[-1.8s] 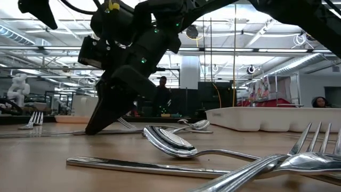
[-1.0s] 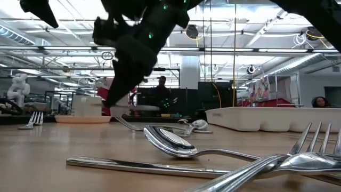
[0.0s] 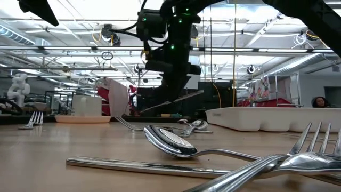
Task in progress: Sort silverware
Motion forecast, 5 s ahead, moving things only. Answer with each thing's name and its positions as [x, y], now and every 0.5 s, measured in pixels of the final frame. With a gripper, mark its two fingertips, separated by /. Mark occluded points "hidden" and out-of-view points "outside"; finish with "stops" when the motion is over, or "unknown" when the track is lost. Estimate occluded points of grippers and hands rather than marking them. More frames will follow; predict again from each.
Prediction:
silver table knife: [172, 102] [203, 98] [229, 97] [234, 105] hidden hidden hidden hidden hidden hidden hidden
robot's left gripper: [59, 27]/[59, 27] [61, 26]/[61, 26] [62, 25]/[63, 25] [62, 25]/[63, 25] [62, 25]/[63, 25] [62, 25]/[63, 25] [59, 26]/[59, 24] [79, 29]/[79, 26] [81, 33]/[82, 31] stops
robot's right gripper: [175, 100]/[175, 100] [212, 83]/[212, 83] [227, 98]/[227, 98] [231, 105]/[231, 105] [227, 115]/[227, 115] [229, 121]/[231, 121] [221, 92]/[233, 96] [279, 71]/[278, 85] outside outside outside

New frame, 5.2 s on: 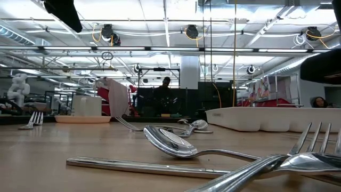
slim silver utensil: hidden hidden hidden [285, 22] [266, 44] [257, 86] [257, 103] hidden hidden hidden hidden
robot's left gripper: [81, 33]/[82, 31] [81, 33]/[82, 31] [82, 33]/[82, 31] [84, 32]/[85, 29] [84, 32]/[87, 29] [84, 32]/[87, 29] [88, 30]/[91, 28] [89, 31]/[93, 29] [90, 33]/[94, 31] [88, 34]/[92, 32] [87, 35]/[90, 33]
robot's right gripper: outside outside outside [291, 18]/[291, 18] [265, 45]/[265, 45] [258, 83]/[258, 83] [251, 109]/[251, 109] [251, 123]/[251, 123] [253, 125]/[251, 125] [258, 115]/[250, 114] [264, 74]/[256, 73]

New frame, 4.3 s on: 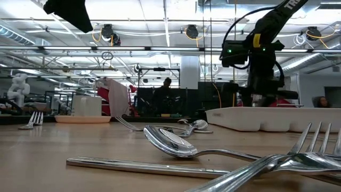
robot's left gripper: [89, 34]/[92, 32] [88, 34]/[91, 32] [92, 37]/[91, 32] [150, 76]/[150, 73] [144, 116]/[141, 114] [157, 107]/[156, 103] [160, 106]/[159, 103] [159, 107]/[159, 106] [155, 121]/[151, 124] [155, 130]/[148, 134] [151, 142]/[149, 143]
robot's right gripper: [256, 123]/[249, 122] [267, 99]/[259, 98] [256, 41]/[251, 42] [287, 37]/[281, 39] [304, 21]/[297, 25] [307, 19]/[301, 23] [305, 20]/[300, 24] [304, 21]/[299, 24] [304, 21]/[299, 24] stops

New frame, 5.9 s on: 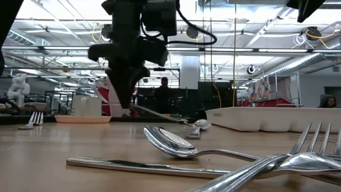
silver fork: [141, 108] [168, 79] [207, 65] [227, 76] [240, 91] [241, 97] hidden hidden hidden hidden hidden
robot's left gripper: [124, 108]/[124, 108] [151, 80]/[150, 80] [198, 70]/[197, 70] [231, 83]/[230, 84] [243, 84]/[243, 85] [253, 99]/[252, 99] [255, 111]/[254, 112] [261, 102]/[256, 106] [248, 72]/[246, 77] [182, 87]/[188, 86] [174, 99]/[189, 96]
robot's right gripper: [305, 19]/[301, 23] [305, 19]/[301, 23] [305, 18]/[301, 22] [303, 19]/[299, 22] [301, 18]/[297, 22] [299, 17]/[295, 20] [299, 16]/[295, 20] [299, 16]/[295, 20] [299, 16]/[295, 20] [298, 16]/[296, 20] [293, 13]/[291, 17]

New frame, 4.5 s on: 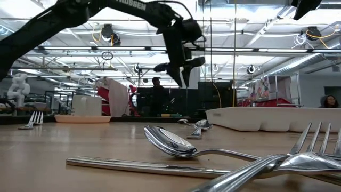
silver spoon: [188, 123] [188, 123] [188, 123] [188, 123] [188, 123] [188, 123] [188, 123] [188, 123] [174, 123] [156, 123] [156, 123]
robot's left gripper: [182, 87]/[188, 86] [174, 99]/[189, 96] [182, 115]/[199, 112] [177, 116]/[190, 114] [177, 116]/[189, 112] [183, 113]/[194, 109] [194, 107]/[204, 103] [185, 113]/[192, 110] [174, 121]/[180, 120] [156, 112]/[160, 112] [164, 96]/[160, 96]
robot's right gripper: [298, 16]/[296, 20] [293, 13]/[291, 17] [294, 13]/[291, 17] [294, 13]/[291, 17] [294, 13]/[291, 17] [294, 13]/[291, 17] [294, 12]/[291, 17] [289, 9]/[287, 14] stops

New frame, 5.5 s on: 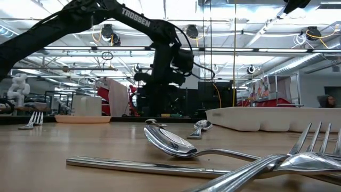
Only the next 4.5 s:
robot's left gripper: [157, 110]/[152, 109] [158, 120]/[151, 120] [157, 125]/[152, 124] [151, 123]/[151, 123] [161, 103]/[161, 103] [147, 114]/[143, 114] [156, 116]/[148, 116] [155, 118]/[146, 118] [150, 125]/[141, 125] [145, 125]/[145, 125]
robot's right gripper: [288, 9]/[286, 13] [288, 9]/[286, 13] [289, 9]/[286, 13] [289, 9]/[286, 13] [285, 6]/[283, 11] [285, 6]/[283, 11] [285, 6]/[282, 11] [283, 4]/[280, 9] stops

